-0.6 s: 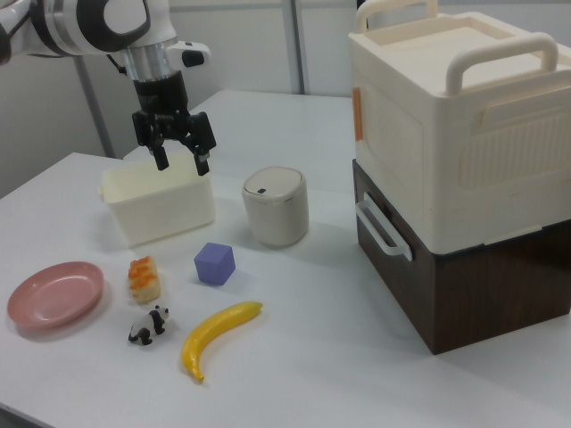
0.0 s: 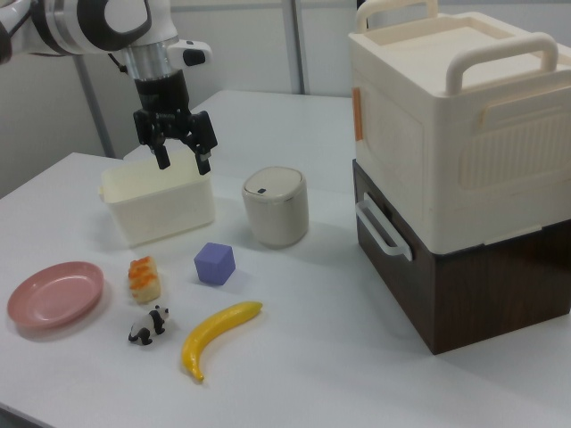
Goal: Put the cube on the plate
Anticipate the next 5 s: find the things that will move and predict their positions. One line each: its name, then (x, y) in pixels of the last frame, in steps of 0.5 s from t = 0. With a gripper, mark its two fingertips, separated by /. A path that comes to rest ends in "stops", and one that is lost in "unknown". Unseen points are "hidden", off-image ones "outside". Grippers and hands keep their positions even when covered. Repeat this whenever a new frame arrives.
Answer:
purple cube: (215, 264) (215, 264) (215, 264) (215, 264) (215, 264) (214, 262) (211, 253) (180, 246) (118, 245) (98, 261) (77, 277)
robot gripper: (165, 168)/(204, 173) (174, 177)/(213, 184) (184, 187)/(222, 194) (187, 208)/(225, 215) (189, 232)/(226, 239) (191, 249)/(226, 256) (193, 246)/(222, 253) (166, 242)/(192, 248) (108, 234)/(136, 241) (113, 221)/(144, 226) (119, 208)/(151, 212)

